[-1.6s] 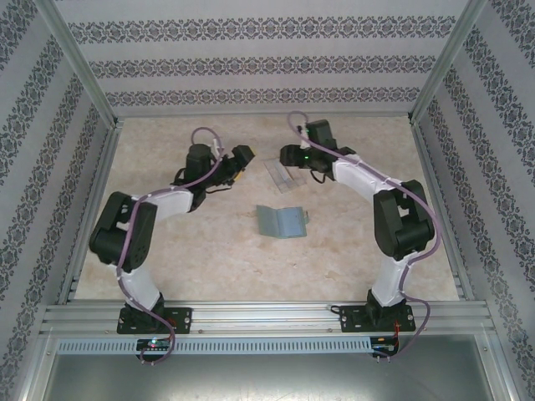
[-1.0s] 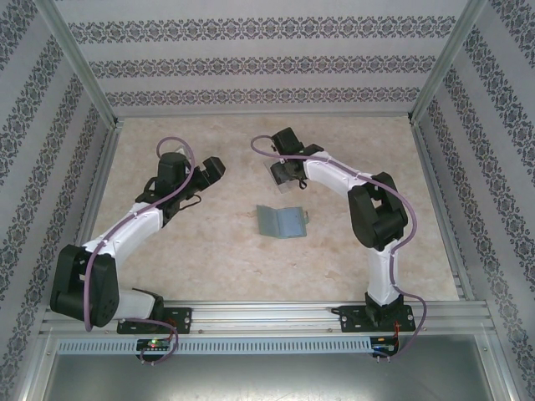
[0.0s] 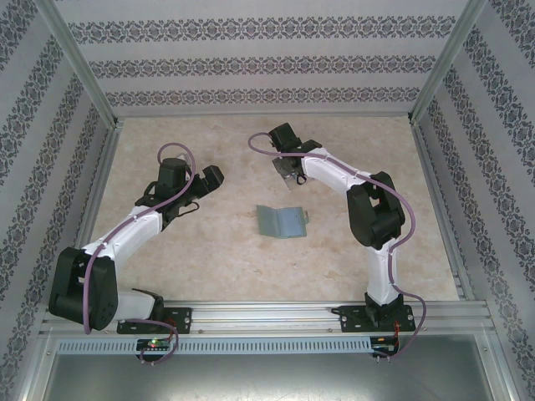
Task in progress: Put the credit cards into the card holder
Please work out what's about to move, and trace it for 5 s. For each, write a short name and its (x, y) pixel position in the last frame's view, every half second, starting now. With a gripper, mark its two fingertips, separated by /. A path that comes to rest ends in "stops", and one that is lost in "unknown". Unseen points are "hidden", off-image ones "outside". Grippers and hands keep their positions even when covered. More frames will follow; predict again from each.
teal credit card: hidden hidden (296, 190) (290, 213) (285, 225) (281, 225) (278, 225) (274, 227) stops
robot's left gripper: (197, 187)/(219, 175) (201, 189)/(223, 178) (221, 197)/(242, 190) (238, 223)/(250, 221) (238, 223)/(252, 219) (244, 223)/(253, 222) (246, 227)/(249, 226) stops
robot's right gripper: (289, 165)/(293, 163) (289, 161)/(290, 161) (296, 179)/(297, 178) (298, 222)/(299, 222) (293, 221)/(293, 222) (289, 223)/(289, 223) (286, 225)/(286, 225) (280, 228)/(280, 228) (279, 226)/(279, 226) stops

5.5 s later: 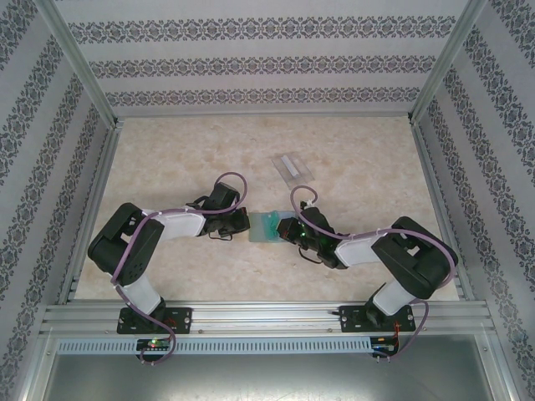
robot's left gripper: (247, 226)/(247, 226) (247, 226)/(248, 226) (247, 226)/(247, 226) (248, 226)/(248, 226) (248, 226)/(248, 226) (248, 225)/(248, 225) (234, 219)/(240, 217) (214, 216)/(231, 211) (216, 220)/(233, 216) (228, 225)/(243, 221) (231, 226)/(245, 222)
robot's right gripper: (279, 225)/(279, 226) (271, 228)/(273, 229) (274, 228)/(279, 231) (270, 228)/(273, 230) (263, 227)/(270, 230) (272, 226)/(282, 229) (286, 172)/(303, 172) (284, 161)/(301, 156) (278, 205)/(295, 203) (285, 233)/(303, 233) (282, 234)/(297, 235)

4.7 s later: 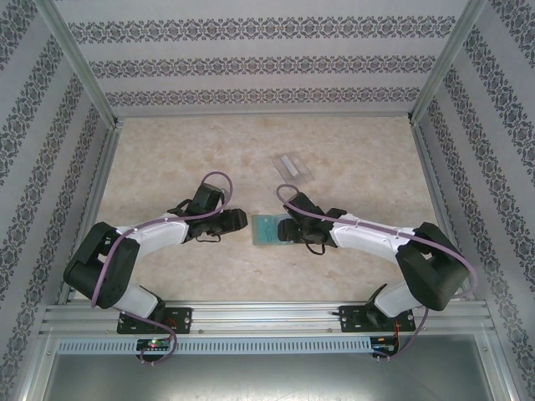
robot's left gripper: (230, 226)/(245, 221) (231, 228)/(246, 224) (232, 227)/(246, 223) (232, 227)/(246, 223) (232, 227)/(247, 223) (233, 227)/(247, 223) (232, 228)/(246, 224) (229, 225)/(243, 220) (227, 223)/(241, 218) (220, 223)/(242, 215) (211, 218)/(235, 211)
robot's right gripper: (284, 232)/(300, 233) (283, 235)/(298, 236) (284, 234)/(301, 235) (286, 236)/(301, 237) (286, 237)/(296, 237) (283, 235)/(292, 235) (272, 230)/(282, 230) (261, 228)/(271, 228) (262, 217)/(276, 217) (280, 158)/(308, 154) (284, 169)/(310, 161)

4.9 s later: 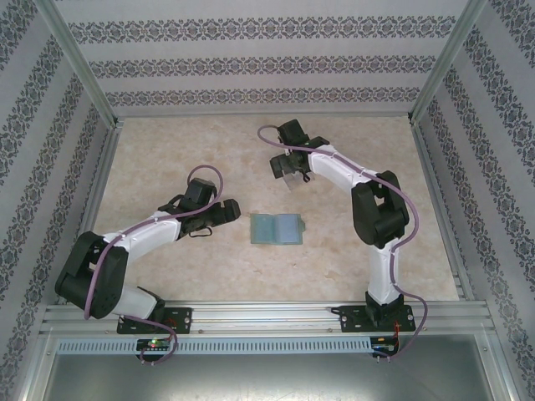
clear plastic card stand: (292, 170) (292, 170) (292, 170) (295, 169) (299, 168) (303, 167) stops
robot's left gripper: (212, 218)/(235, 211) (210, 218)/(234, 212) (210, 218)/(234, 212) (211, 218)/(234, 211) (211, 218)/(234, 211) (210, 221)/(234, 214) (210, 220)/(233, 213) (214, 219)/(237, 212) (231, 225)/(250, 219) (238, 227)/(254, 222) (243, 231)/(252, 229)
robot's right gripper: (281, 168)/(307, 160) (292, 166)/(317, 157) (288, 166)/(312, 157) (290, 167)/(314, 158) (295, 166)/(314, 158) (301, 162)/(309, 159) (301, 159)/(301, 158) (296, 169)/(297, 169) (281, 218)/(282, 219) (286, 229)/(287, 229) (289, 230)/(289, 230)

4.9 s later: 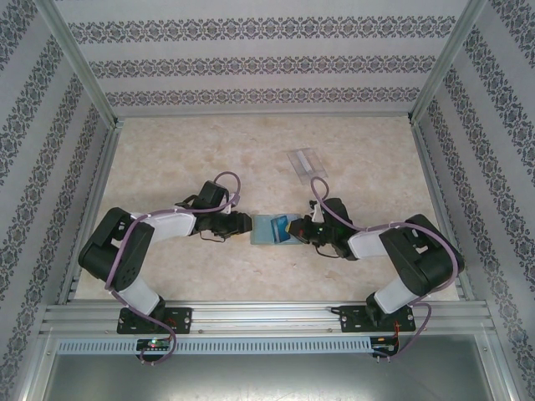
blue credit card: (281, 229) (275, 228) (267, 228) (264, 228) (265, 228) (266, 226) (267, 226) (262, 226) (257, 226) stops
robot's right gripper: (287, 229)/(287, 229) (285, 230)/(285, 231) (274, 228)/(274, 228) (270, 228)/(271, 228) (272, 227)/(272, 227) (274, 225)/(274, 225) (272, 225)/(272, 225) (268, 228)/(269, 228) (261, 227)/(264, 229) (267, 228)/(270, 230) (264, 227)/(264, 227)

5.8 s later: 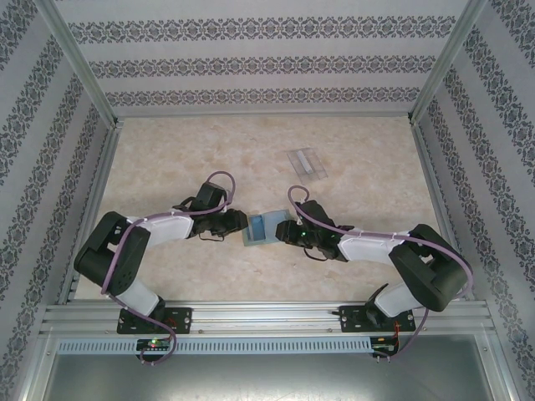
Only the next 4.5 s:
robot's left gripper: (239, 227)/(247, 224) (240, 228)/(248, 226) (240, 228)/(248, 225) (240, 228)/(248, 225) (240, 229)/(248, 226) (236, 229)/(245, 225) (228, 221)/(239, 215) (237, 231)/(246, 227) (243, 232)/(249, 229) (242, 233)/(250, 230)
robot's right gripper: (277, 231)/(284, 233) (280, 233)/(287, 235) (278, 233)/(282, 234) (272, 230)/(277, 231) (263, 225)/(265, 226) (247, 229)/(252, 229) (253, 214)/(259, 214) (291, 169)/(302, 169) (292, 160)/(306, 156) (299, 160)/(313, 155)

